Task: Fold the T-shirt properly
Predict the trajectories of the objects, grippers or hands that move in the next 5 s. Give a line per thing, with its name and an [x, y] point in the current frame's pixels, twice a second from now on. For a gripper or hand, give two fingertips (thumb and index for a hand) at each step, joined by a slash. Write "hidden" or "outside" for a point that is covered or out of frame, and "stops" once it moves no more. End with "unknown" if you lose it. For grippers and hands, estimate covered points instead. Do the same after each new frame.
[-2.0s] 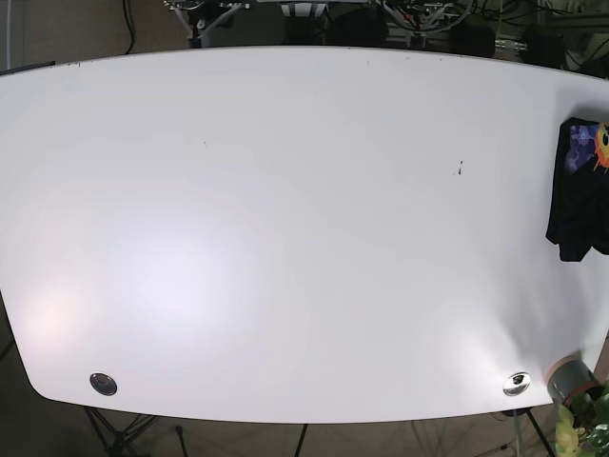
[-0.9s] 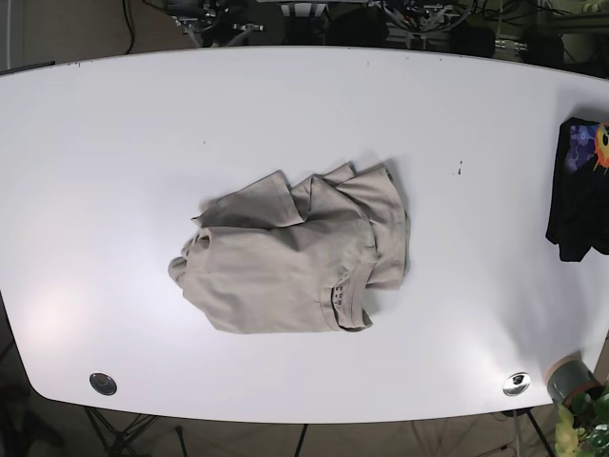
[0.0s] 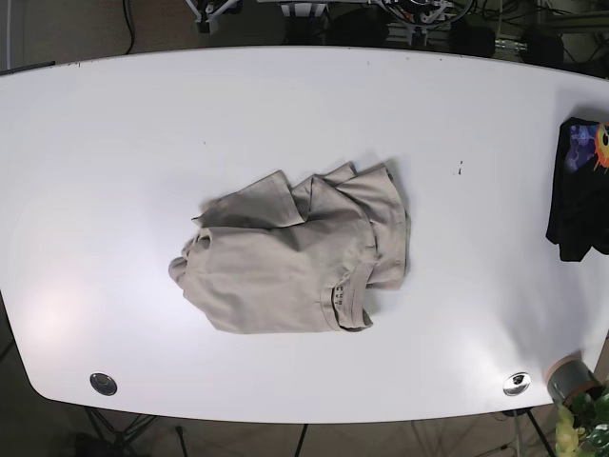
robot's left gripper: [417, 15]/[390, 13] outside outside outside outside [481, 22]/[443, 15] [496, 78]/[457, 74] [499, 111]/[443, 106] [498, 122]/[442, 118] stops
robot's right gripper: [235, 14]/[228, 14] [231, 6]/[223, 5] outside outside outside [215, 2]/[204, 5] [187, 71]/[176, 72] [202, 122]/[176, 127] [205, 189]/[168, 197] [275, 238]/[239, 259] [349, 240]/[322, 269]

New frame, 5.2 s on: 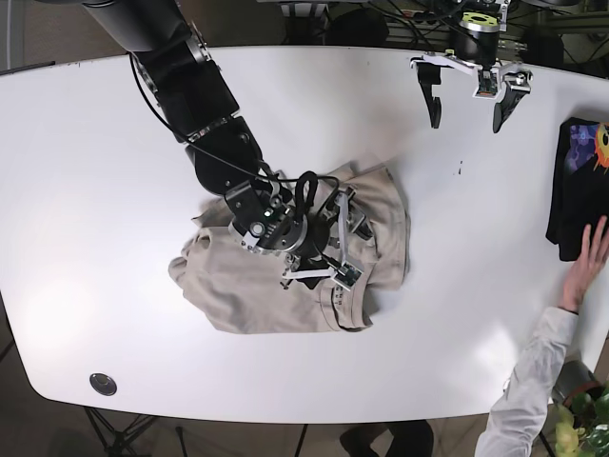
beige T-shirt: [295, 253] [295, 253] [295, 253] [295, 253] [295, 255] [290, 266] [278, 283] [272, 291] [271, 292] [269, 298] [276, 326]
folded black printed T-shirt: [582, 189] [529, 269] hidden hidden hidden hidden hidden hidden hidden hidden hidden
human hand: [574, 257]/[588, 225] [500, 328]/[505, 296] outside outside outside outside outside outside outside outside outside
robot's left gripper: [495, 120]/[440, 115] [496, 125]/[441, 120] [492, 125]/[438, 118] [491, 133]/[437, 125] [492, 134]/[437, 127] [470, 160]/[414, 150] [441, 185]/[387, 170] [407, 205]/[359, 187] [388, 203]/[354, 189] [383, 206]/[382, 205] [465, 304]/[463, 304]
robot's right gripper: [363, 241]/[338, 269] [368, 241]/[344, 264] [366, 238]/[342, 261] [353, 253]/[351, 255] [348, 281]/[346, 283] [266, 369]/[263, 371] [199, 447]/[196, 450] [200, 448]/[197, 450] [199, 440]/[195, 442] [165, 446]/[162, 447] outside

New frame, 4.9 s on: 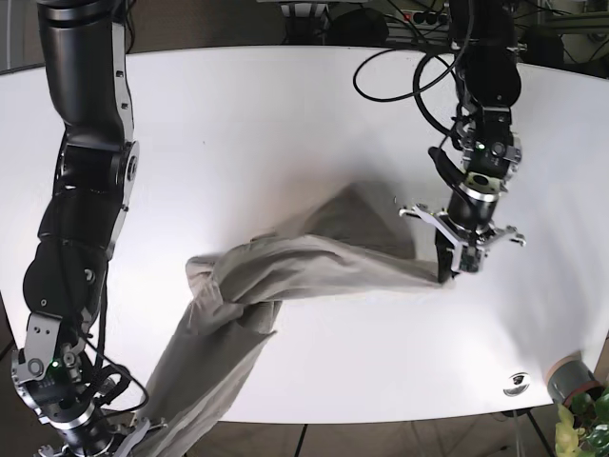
beige T-shirt: [263, 316] [328, 367] [372, 395] [330, 334] [337, 295] [341, 288] [341, 288] [341, 282] [340, 255] [339, 228] [338, 227]
robot's left gripper: [447, 282]/[446, 282] [580, 393]/[578, 393] outside [571, 331]/[569, 330] [550, 254]/[549, 254] [552, 215]/[551, 215] [552, 206]/[551, 205] [553, 204]/[552, 204] [567, 177]/[565, 176] [576, 169]/[575, 168] [579, 171]/[578, 171]
robot's right gripper: outside outside outside [82, 376]/[79, 376] [117, 271]/[115, 271] [188, 220]/[153, 221] [218, 207]/[189, 209] [194, 200]/[191, 201] [158, 165]/[155, 166] [166, 145]/[163, 145] [182, 138]/[153, 147]

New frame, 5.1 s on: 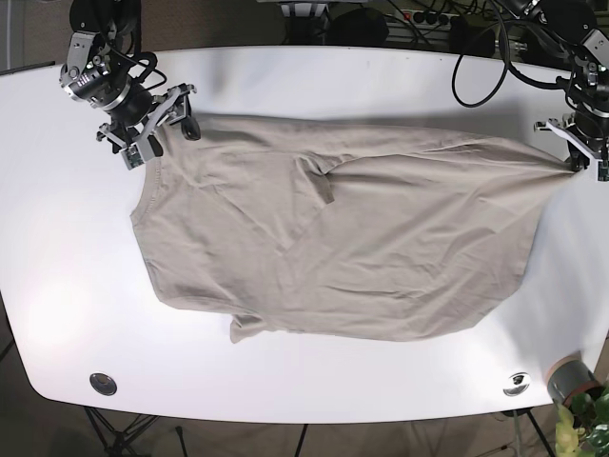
beige T-shirt: [338, 227] [338, 227] [338, 227] [337, 225] [337, 215] [334, 209] [328, 211] [322, 217] stops
robot's left gripper: [579, 170]/[578, 170] [573, 174]/[572, 173] [573, 174]/[572, 174] [574, 181]/[573, 181] [563, 127]/[562, 127] [563, 135]/[562, 135] [552, 180]/[551, 180] [543, 195]/[542, 195] [524, 205]/[522, 204] [544, 208]/[507, 200] [528, 179]/[498, 172]
robot's right gripper: [192, 139]/[159, 151] [193, 163]/[162, 173] [195, 155]/[172, 163] [184, 150]/[181, 151] [178, 118]/[175, 119] [159, 118]/[157, 118] [150, 151]/[148, 152] [131, 163]/[129, 164] [133, 169]/[131, 169] [129, 162]/[96, 166] [136, 136]/[106, 137]

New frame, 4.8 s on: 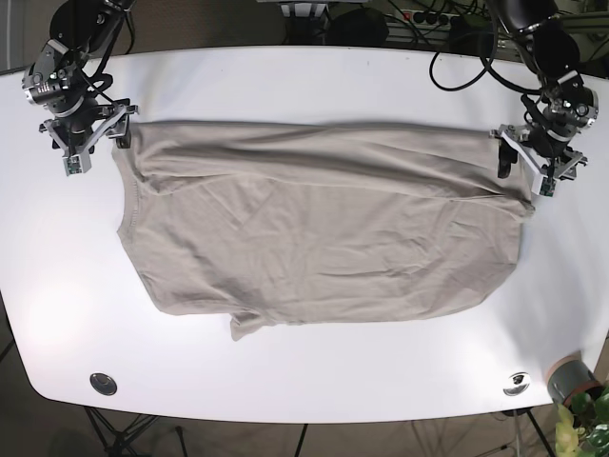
beige T-shirt: [320, 220] [320, 220] [320, 221] [322, 199] [325, 177] [327, 159] stops
robot's left gripper: [536, 185]/[504, 176] [525, 171]/[495, 165] [510, 167]/[509, 167] [522, 130]/[521, 129] [544, 105]/[531, 103] [569, 126]/[540, 123] [577, 167]/[548, 167] [574, 183]/[546, 184] [575, 178]/[547, 180] [575, 178]/[547, 179] [589, 229]/[548, 239]
robot's right gripper: [125, 146]/[93, 149] [139, 140]/[109, 141] [125, 142]/[122, 142] [120, 113]/[117, 113] [128, 76]/[125, 76] [137, 78]/[104, 83] [130, 143]/[94, 148] [136, 214]/[102, 219] [160, 259]/[130, 263] [190, 253]/[162, 255] [179, 253]/[176, 253]

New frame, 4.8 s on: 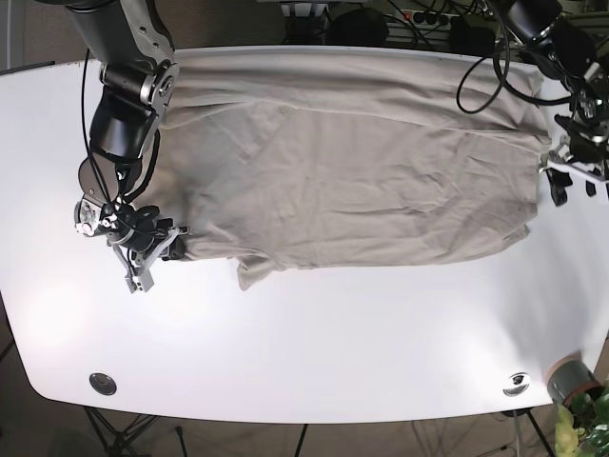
beige T-shirt: [327, 159] [327, 159] [327, 159] [328, 166] [329, 173] [330, 171] [331, 156] [332, 141] [334, 130] stops
robot's left gripper: [588, 198]/[559, 206] [563, 245]/[524, 257] [528, 245]/[492, 254] [528, 237]/[503, 243] [521, 254]/[520, 254] [522, 277]/[520, 277] [521, 241]/[520, 240] [531, 204]/[530, 204] [540, 181]/[539, 181] [550, 176]/[516, 167] [534, 197]/[504, 188]
robot's right gripper: [179, 253]/[172, 253] [178, 253]/[175, 253] [179, 253]/[176, 253] [180, 250]/[176, 250] [176, 250]/[173, 250] [147, 262]/[143, 262] [140, 215]/[136, 216] [163, 147]/[158, 149] [168, 132]/[164, 134] [195, 134]/[157, 143] [205, 171]/[167, 184]

